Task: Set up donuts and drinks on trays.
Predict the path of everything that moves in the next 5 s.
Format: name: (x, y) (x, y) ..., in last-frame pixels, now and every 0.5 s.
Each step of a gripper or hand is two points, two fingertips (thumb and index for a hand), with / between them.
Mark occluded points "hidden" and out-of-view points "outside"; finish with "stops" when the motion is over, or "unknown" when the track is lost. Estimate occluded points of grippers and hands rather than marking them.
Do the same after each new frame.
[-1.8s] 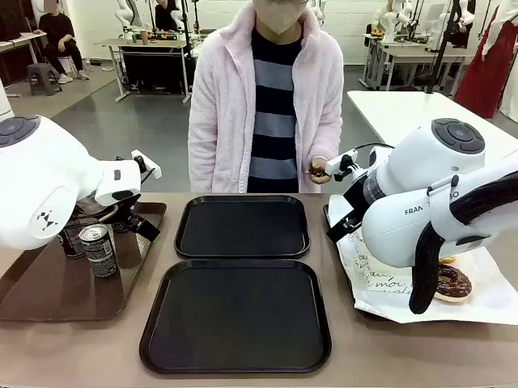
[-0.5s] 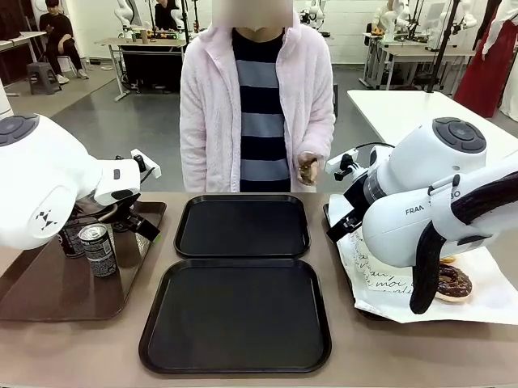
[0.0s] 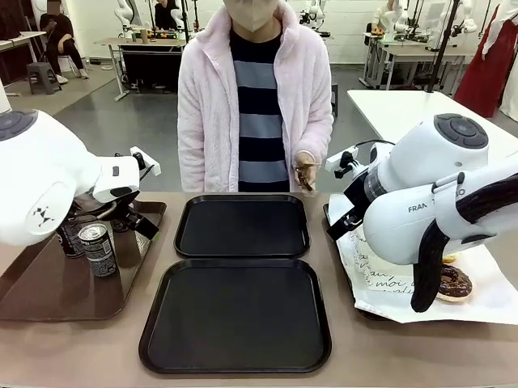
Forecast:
red glazed donut: hidden (418, 222) hidden hidden (418, 222) (418, 222) (418, 222) (418, 222) (418, 222) (418, 222) (420, 211)
metal tongs: (305, 176) (302, 177) (303, 175) (304, 174) (304, 173) (304, 173) (305, 173) (342, 170) (411, 168) (447, 179) (445, 180)
hand on the right: (298, 167)/(307, 183) (295, 169)/(303, 184) (295, 167)/(304, 183) (296, 166)/(307, 182) (297, 166)/(308, 181) (297, 165)/(308, 181) (298, 165)/(309, 180) (337, 160)/(350, 175) (410, 156)/(426, 168) (449, 168)/(462, 180) (451, 165)/(465, 174)
robot's left gripper: (154, 238)/(127, 220) (117, 256)/(92, 233) (86, 275)/(61, 250) (91, 258)/(65, 245) (29, 172)/(34, 198) outside outside outside outside outside outside
robot's right gripper: (359, 218)/(332, 237) (395, 232)/(366, 257) (432, 270)/(405, 302) (429, 253)/(401, 272) (467, 232)/(464, 220) outside outside outside stops

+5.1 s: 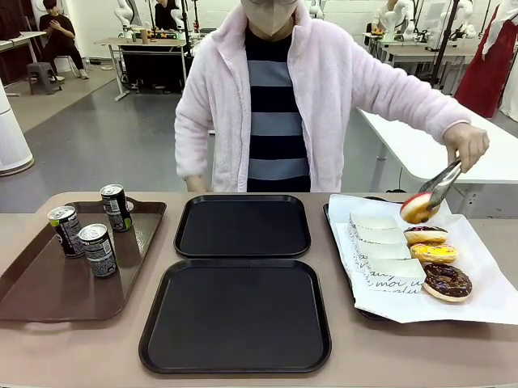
red glazed donut: (420, 208) (406, 192) (393, 177) (370, 164) (311, 155) (252, 167) (250, 194) (263, 255) (281, 320) stops
white paper donut box: (374, 226) (369, 225) (363, 223) (336, 214) (257, 189) (245, 189) (247, 207) (262, 273) (286, 331) stops
metal tongs: (443, 180) (419, 176) (395, 171) (370, 167) (328, 157) (286, 157) (286, 156) (309, 157) (325, 159) (306, 160) (292, 159)
hand on the left: (207, 192)/(201, 198) (260, 199)/(256, 209) (313, 206)/(312, 220) (321, 201)/(322, 218) (239, 178)/(240, 190) (227, 175)/(230, 186) (229, 194)/(230, 205) (238, 254)/(238, 274) (256, 310)/(257, 337) (218, 189)/(218, 198) (203, 178)/(204, 186)
hand on the right: (451, 163)/(465, 171) (420, 164)/(433, 173) (389, 165)/(402, 174) (365, 163)/(375, 174) (342, 154)/(344, 169) (306, 154)/(304, 166) (303, 157)/(303, 173) (311, 160)/(313, 178) (320, 159)/(322, 176) (305, 161)/(306, 180) (292, 160)/(293, 179)
robot's left gripper: outside (13, 199)/outside (78, 222)/(41, 218) (91, 220)/(56, 217) (91, 221)/(55, 217) (97, 229)/(55, 223) (102, 231)/(57, 229) (110, 235)/(67, 235) (117, 242)/(76, 243) (118, 244)/(77, 245) (106, 253)/(94, 253)

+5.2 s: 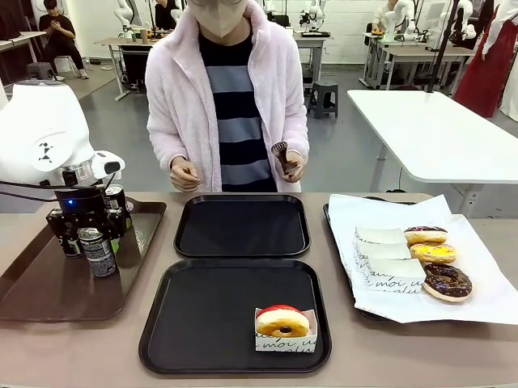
chocolate glazed donut: (425, 236) (425, 236) (425, 236) (425, 236) (417, 211) (410, 186) (386, 169) (363, 152) (312, 154) (253, 161) (244, 170)
white paper donut box: (380, 241) (380, 241) (380, 241) (380, 241) (380, 241) (380, 241) (350, 221) (320, 201) (285, 191) (248, 184) (245, 184)
black drink can: (98, 251) (95, 245) (68, 209) (67, 209) (116, 234) (165, 259) (185, 268) (204, 277) (207, 280) stops
metal tongs: (286, 158) (290, 158) (367, 167) (446, 196) (427, 188) (408, 179) (386, 169) (365, 158) (328, 156) (287, 157) (286, 152)
hand on the left: (197, 173)/(199, 181) (198, 171)/(201, 179) (212, 170)/(215, 179) (217, 167)/(219, 176) (253, 177)/(252, 185) (289, 186)/(284, 194) (293, 187)/(290, 198) (296, 189)/(297, 201) (267, 180)/(268, 192) (229, 168)/(231, 179) (225, 170)/(227, 182)
hand on the right: (287, 160)/(287, 179) (292, 161)/(294, 179) (372, 162)/(384, 173) (449, 178)/(470, 192) (427, 173)/(446, 183) (404, 169)/(422, 175) (381, 167)/(393, 174) (358, 165)/(364, 173) (332, 158)/(333, 169) (305, 150)/(301, 163) (302, 150)/(299, 164)
robot's left gripper: (114, 251)/(84, 251) (109, 245)/(83, 244) (88, 212)/(57, 208) (87, 211)/(54, 207) (98, 215)/(67, 212) (180, 259)/(152, 252) (222, 281)/(197, 272) (222, 284)/(200, 273) (220, 287)/(198, 276) (224, 287)/(194, 272) (228, 278)/(192, 261)

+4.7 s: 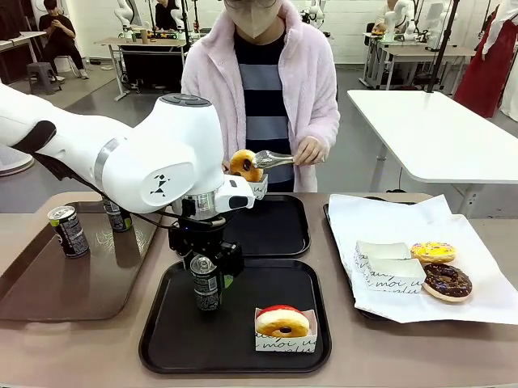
chocolate glazed donut: (246, 167) (242, 172) (253, 189) (273, 219) (277, 225) stops
white paper donut box: (247, 185) (244, 183) (253, 200) (272, 227) (276, 232) stops
metal tongs: (282, 159) (288, 148) (325, 157) (331, 158) (314, 159) (295, 159) (290, 158) (295, 162) (363, 168) (405, 196) (447, 225)
hand on the left: (227, 168)/(229, 180) (224, 171)/(226, 183) (236, 187)/(237, 199) (252, 212)/(253, 226) (224, 183)/(226, 193) (208, 169)/(210, 177) (204, 166)/(206, 175) (207, 167)/(210, 174) (223, 167)/(225, 174) stops
hand on the right: (300, 149)/(295, 162) (303, 151)/(302, 166) (321, 158)/(324, 175) (324, 156)/(327, 174) (312, 160)/(315, 178) (295, 160)/(297, 177) (291, 160)/(293, 176) (295, 162)/(297, 179) (365, 162)/(378, 175) (404, 187)/(420, 197) (443, 211)/(462, 218)
robot's left gripper: (227, 284)/(192, 268) (224, 269)/(187, 253) (209, 242)/(166, 229) (210, 243)/(166, 230) (151, 223)/(106, 215) (85, 207)/(36, 207) (51, 203)/outside (53, 203)/(1, 208) (62, 199)/(13, 203) (74, 206)/(32, 208) (79, 214)/(39, 215)

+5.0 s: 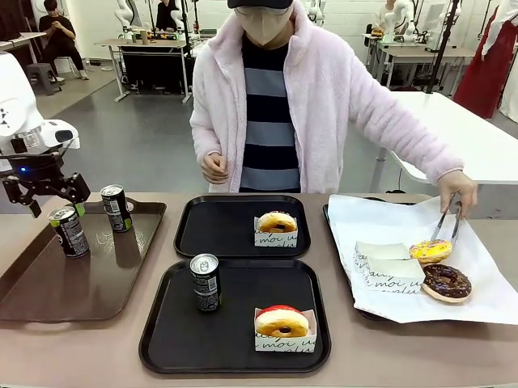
yellow glazed donut: (431, 251) (397, 205) (374, 171) (369, 160) (367, 159) (353, 155) (312, 145) (260, 150) (248, 162) (268, 193) (275, 221)
white paper donut box: (383, 257) (383, 257) (383, 257) (382, 256) (370, 224) (295, 176) (247, 167) (247, 174) (248, 176) (273, 210) (280, 236)
black drink can: (69, 231) (69, 231) (69, 231) (69, 232) (68, 233) (50, 213) (36, 195) (48, 193) (120, 196) (143, 212) (116, 225)
metal tongs: (447, 225) (401, 196) (370, 174) (365, 167) (363, 166) (353, 163) (323, 152) (292, 148) (294, 144) (314, 146) (311, 148)
hand on the left: (224, 167)/(227, 176) (264, 162)/(262, 170) (319, 192)/(316, 203) (366, 243)/(365, 261) (355, 217)/(352, 233) (276, 167)/(278, 181) (229, 154)/(234, 167) (230, 159)/(234, 172) (230, 162)/(233, 174) (249, 194)/(253, 209) (237, 191)/(242, 205)
hand on the right: (443, 211)/(462, 218) (392, 188)/(407, 196) (357, 171)/(367, 181) (350, 165)/(359, 178) (349, 165)/(357, 178) (343, 167)/(349, 178) (328, 156)/(329, 169) (306, 147)/(306, 158) (310, 146)/(310, 160) (324, 148)/(327, 164) (318, 150)/(322, 167)
robot's left gripper: (79, 214)/(39, 215) (85, 221)/(46, 222) (87, 229)/(48, 230) (82, 231)/(58, 232) (79, 232)/(63, 233) (70, 214)/(42, 214) (52, 191)/(20, 191) (60, 193)/(30, 192) (135, 194)/(110, 192) (173, 210)/(151, 207) (67, 251)/(48, 244)

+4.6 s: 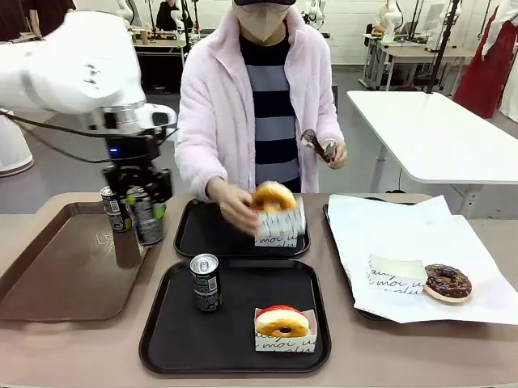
yellow glazed donut: (274, 200) (276, 226) (278, 252) (279, 273) stops
white paper donut box: (279, 218) (280, 241) (280, 263) (281, 281) stops
white paper donut box: (397, 276) (397, 276) (397, 276) (397, 276) (397, 276) (397, 276) (397, 276) (381, 236) (285, 185) (227, 158) (229, 154)
black drink can: (145, 216) (109, 227) (73, 238) (44, 247) (82, 234) (136, 213) (146, 222) (100, 255) (80, 267) (87, 260) (99, 248)
metal tongs: (318, 146) (309, 148) (300, 150) (291, 150) (289, 152) (312, 152) (347, 155) (353, 163) (369, 184) (404, 215) (429, 237)
hand on the left: (253, 201)/(258, 217) (233, 188)/(237, 202) (212, 175)/(217, 186) (195, 163)/(200, 172) (198, 163)/(203, 171) (262, 165)/(261, 175) (364, 245)/(358, 259) (366, 231)/(362, 245) (268, 179)/(269, 192) (210, 150)/(214, 164) (213, 146)/(217, 161)
hand on the right: (327, 149)/(330, 165) (316, 151)/(320, 167) (305, 153)/(309, 169) (295, 153)/(299, 171) (294, 154)/(299, 171) (311, 154)/(315, 171) (332, 149)/(334, 163) (339, 155)/(344, 168) (353, 169)/(366, 181) (382, 192)/(401, 205) (404, 211)/(423, 225)
robot's left gripper: (164, 215)/(142, 212) (57, 253)/(38, 246) (58, 247)/(38, 240) (57, 250)/(37, 242) (89, 240)/(70, 233) (152, 214)/(135, 208) (172, 215)/(156, 211) (88, 277)/(76, 268) (90, 271)/(78, 261) (95, 266)/(83, 256) (108, 252)/(95, 242)

